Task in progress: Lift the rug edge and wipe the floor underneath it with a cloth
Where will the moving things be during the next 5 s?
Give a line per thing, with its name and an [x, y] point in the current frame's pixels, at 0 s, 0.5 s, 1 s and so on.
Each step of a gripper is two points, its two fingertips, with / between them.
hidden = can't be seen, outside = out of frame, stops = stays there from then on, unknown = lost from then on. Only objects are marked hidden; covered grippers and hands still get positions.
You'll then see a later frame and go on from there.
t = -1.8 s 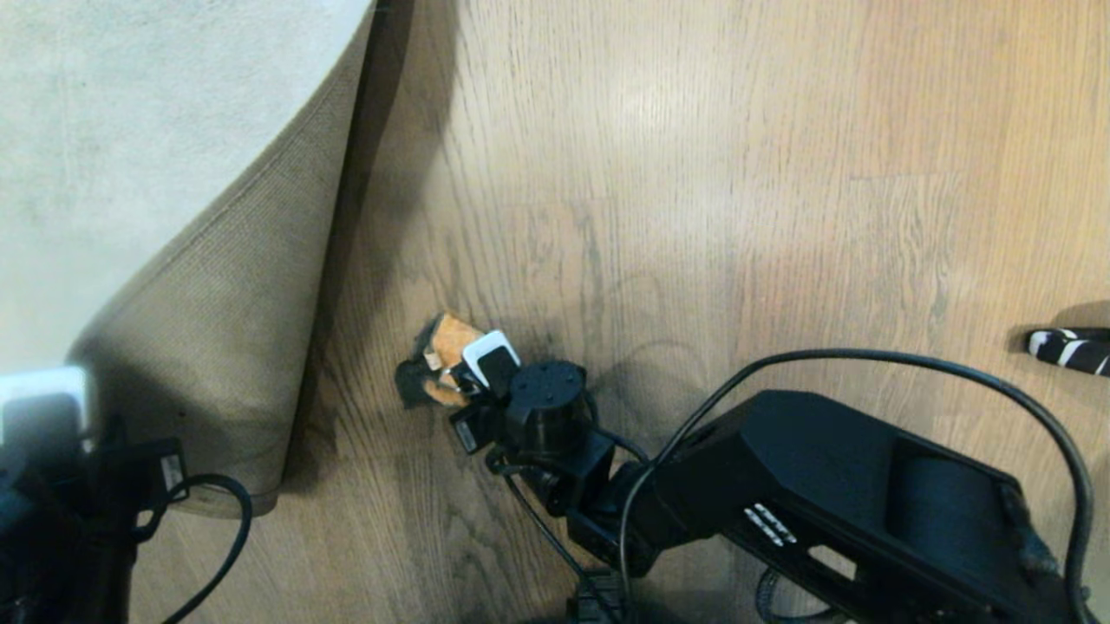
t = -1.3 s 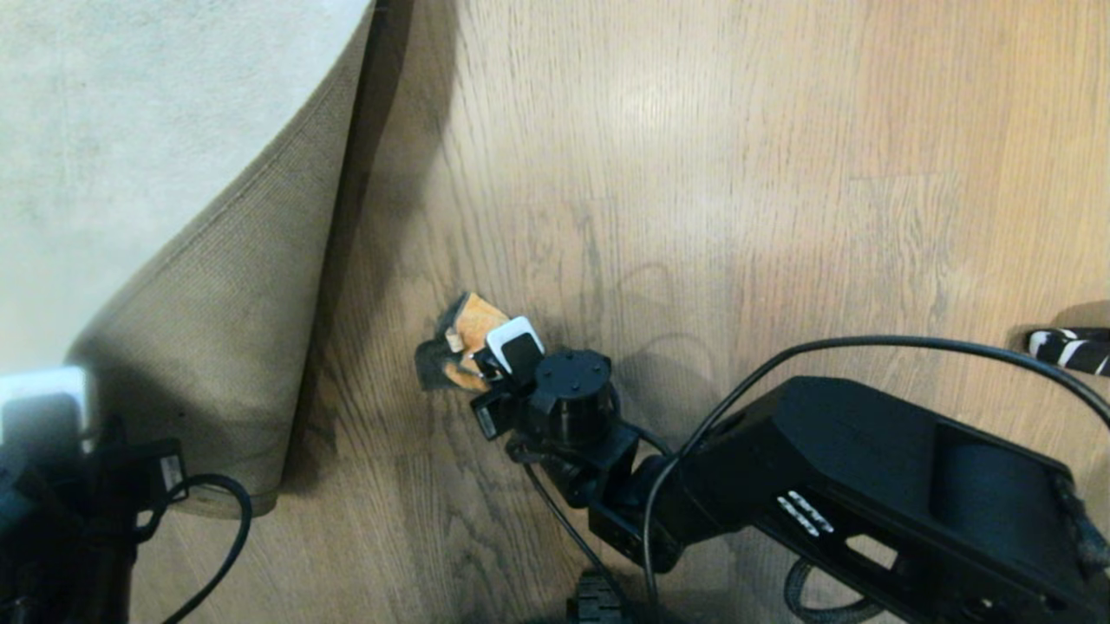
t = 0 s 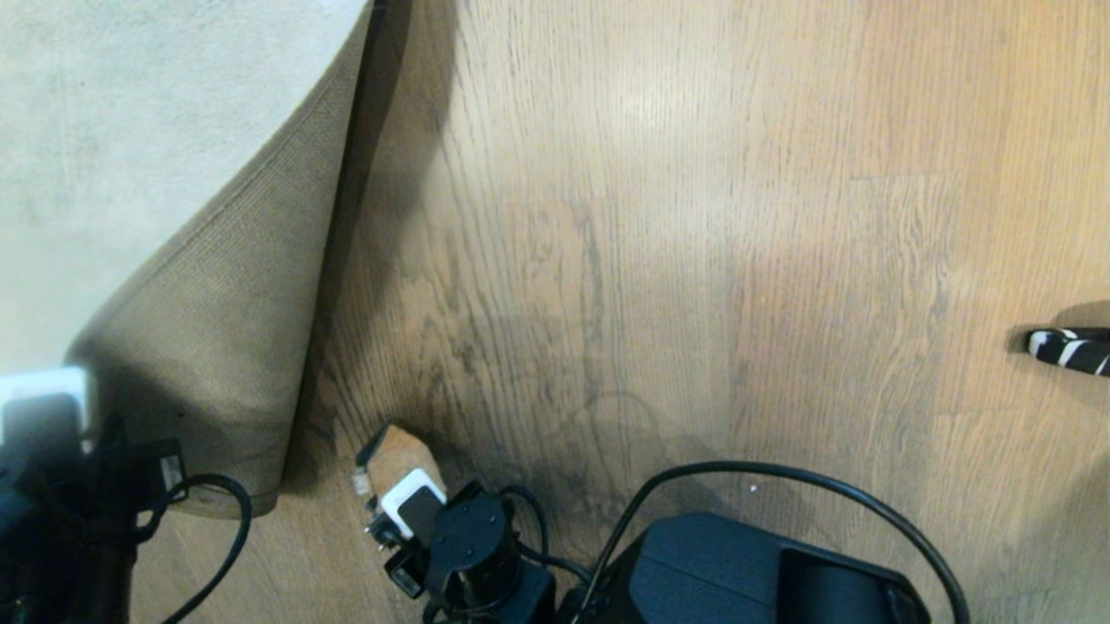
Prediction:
orange and grey cloth: [399, 475] [423, 408] [439, 345] [456, 374] [404, 477] [418, 458] [448, 397] [481, 325] [598, 277] [737, 235] [861, 250]
robot's left gripper: [121, 422]/[133, 420] [125, 424]/[138, 422] [125, 425]/[138, 422] [126, 424]/[138, 422] [126, 424]/[138, 422] [126, 425]/[138, 422] [133, 427]/[145, 425] [137, 428]/[149, 426] [148, 427]/[160, 425] [157, 428]/[168, 426] [161, 430]/[172, 428]
robot's right gripper: [406, 494]/[417, 485] [457, 405]/[467, 399] [506, 336]/[516, 331] [475, 399]/[486, 393] [410, 499]/[421, 489] [422, 484]/[433, 475] [469, 398]/[479, 392] [504, 328]/[516, 323] [593, 264]/[605, 260] [734, 228]/[749, 224] [900, 237]/[918, 234]

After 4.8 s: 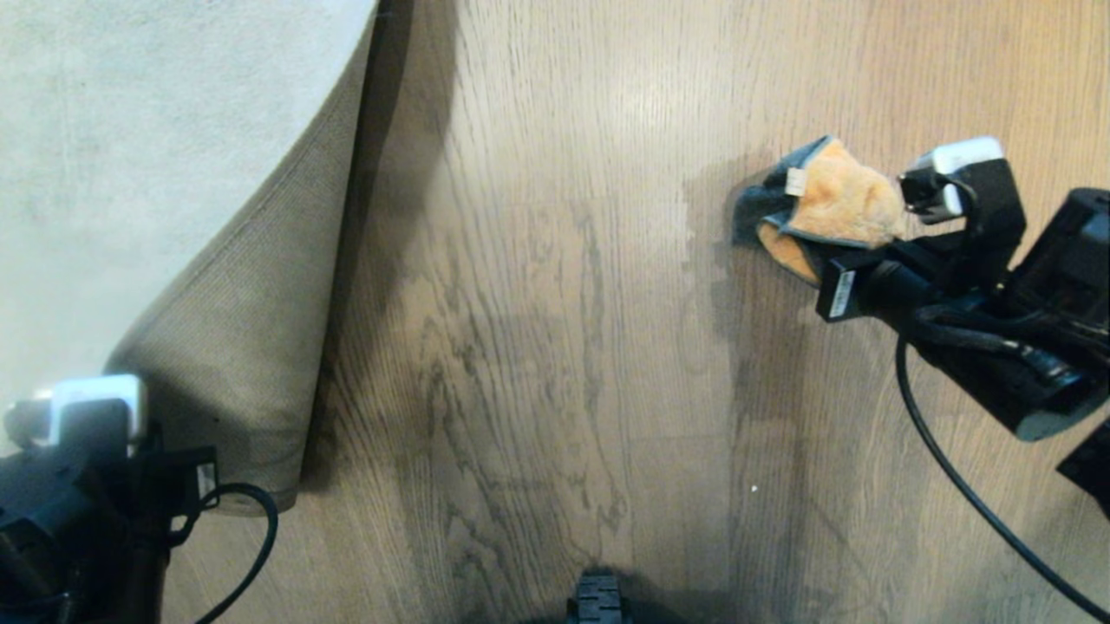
light grey rug: [170, 239] [170, 239] [170, 239] [170, 239] [171, 239] [172, 239] [174, 239] [177, 238] [187, 235] [199, 231] [209, 229]
orange and grey cloth: [820, 210] [923, 309] [1025, 409] [1087, 491] [1070, 538] [1052, 586] stops
robot's left gripper: [159, 429]/[171, 427] [164, 431]/[175, 429] [168, 433]/[179, 431] [168, 434]/[179, 432] [168, 434]/[180, 432] [173, 434]/[185, 432] [187, 433]/[198, 432] [189, 433]/[200, 431] [213, 428]/[224, 427] [199, 427]/[245, 418] [186, 423]/[279, 399]
robot's right gripper: [824, 228]/[840, 224] [1014, 297]/[1035, 295] outside outside outside outside stops

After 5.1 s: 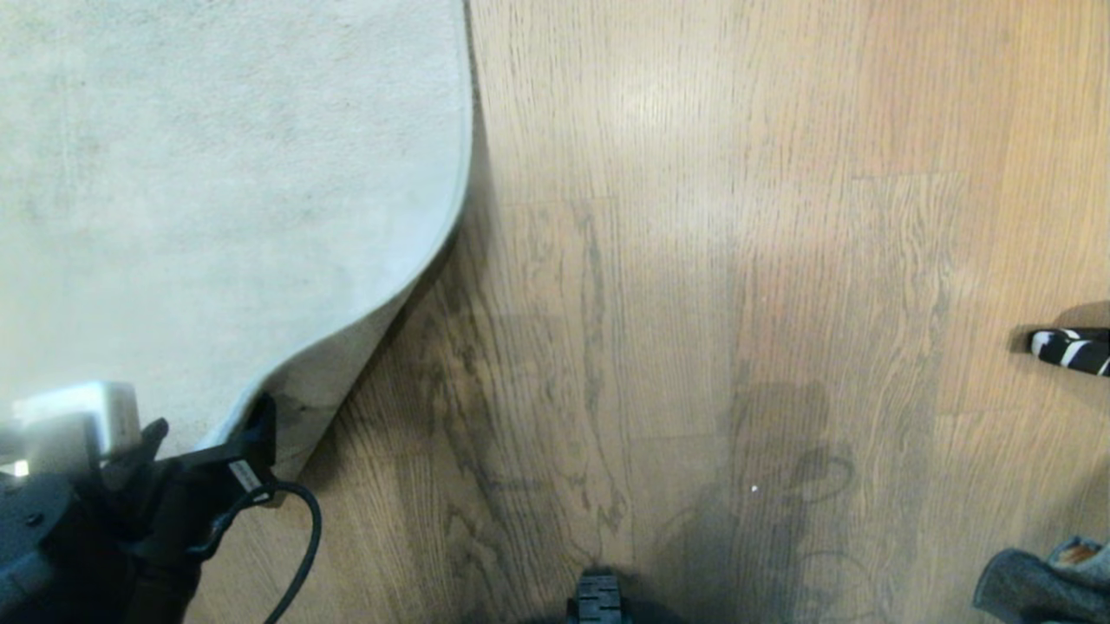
light grey rug: [210, 229] [224, 238] [237, 248] [243, 251] stops
robot's left gripper: [186, 421]/[283, 396] [179, 403]/[285, 370] [169, 391]/[277, 356] [191, 402]/[288, 378] [276, 437]/[285, 436] [373, 501]/[375, 502] [419, 534]/[421, 535] [435, 474]/[437, 474] [464, 427]/[466, 427] [493, 454]/[495, 454] [473, 480]/[475, 481]

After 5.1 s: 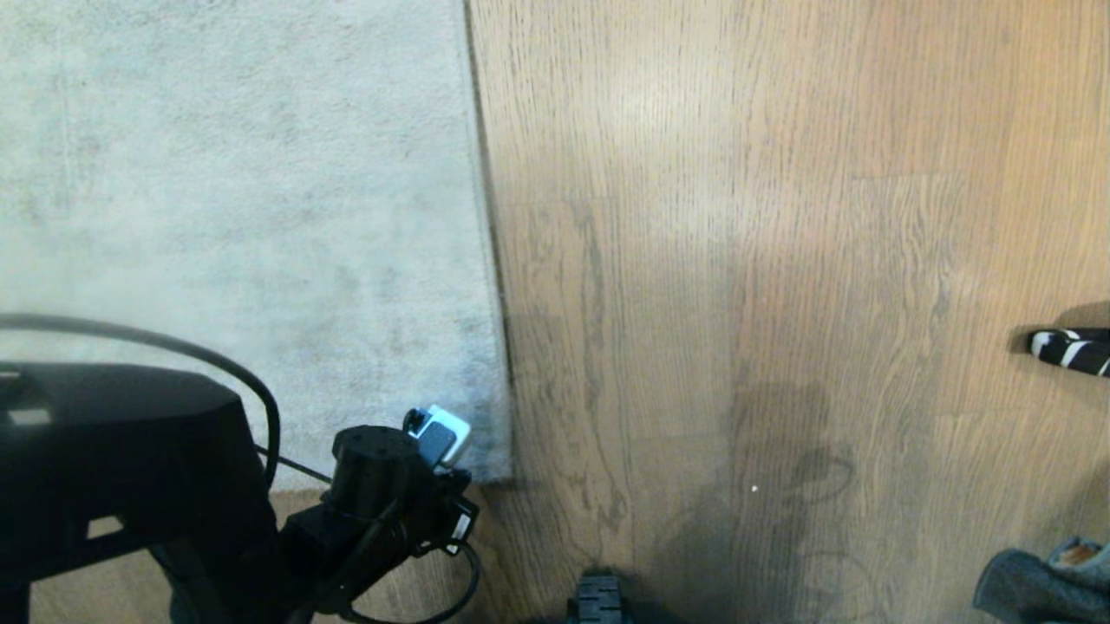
robot's left gripper: [474, 477]/[476, 478] [490, 454]/[492, 455] [490, 456]/[492, 457] [492, 444]/[493, 445] [433, 423]/[435, 424] [296, 443]/[299, 444] [118, 544]/[121, 545] outside outside stops

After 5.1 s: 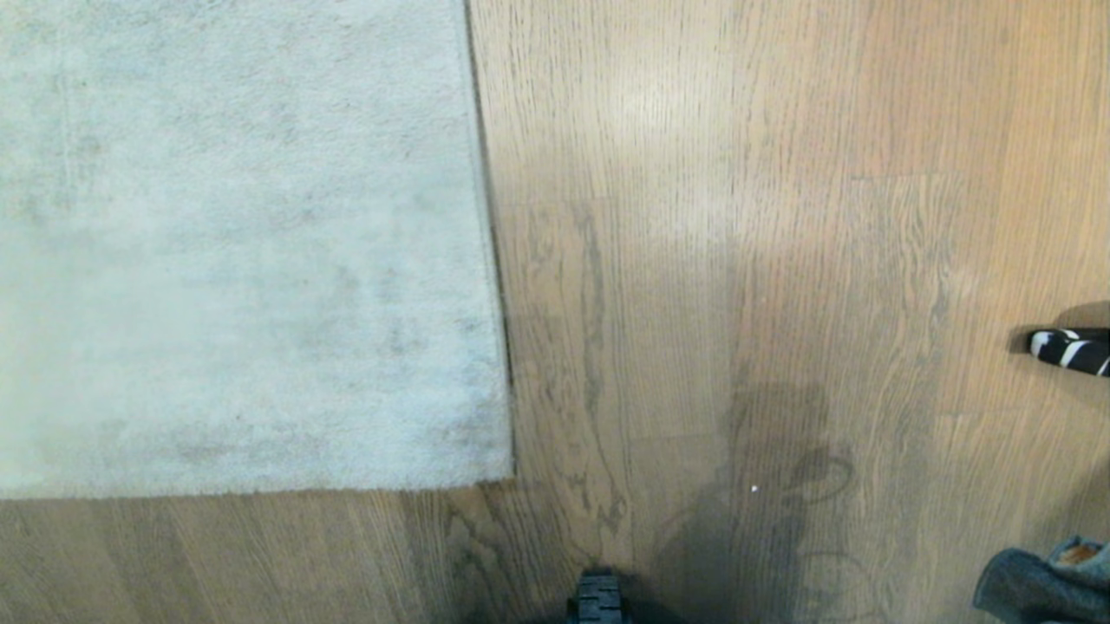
light grey rug: [246, 250] [246, 250] [246, 250] [246, 250] [246, 250] [246, 250] [242, 250] [238, 250] [229, 249] [212, 248] [199, 248]

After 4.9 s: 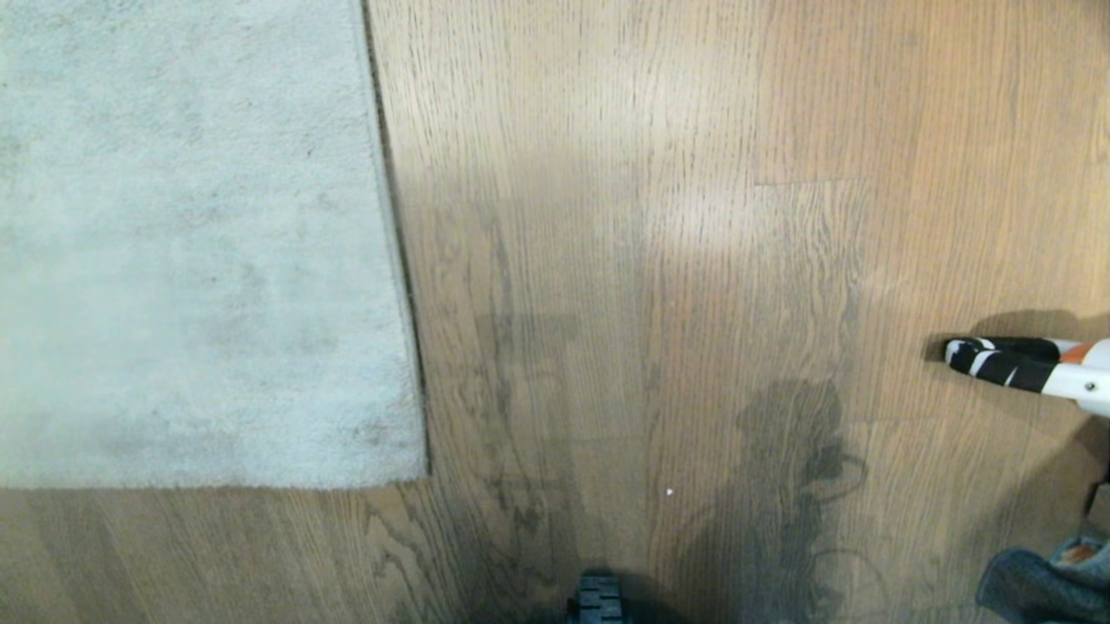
orange and grey cloth: [1053, 588] [1054, 584] [1054, 569] [1040, 502] [1003, 394] [971, 312] [953, 254] [934, 229] [910, 224] [893, 231] [878, 231]
robot's right gripper: outside outside outside outside [1031, 413]/[1045, 411] [987, 314]/[1001, 315] [979, 264]/[992, 264] [949, 232]/[961, 233] [927, 236]/[941, 237] [906, 239]/[958, 242] [927, 248]/[997, 251]

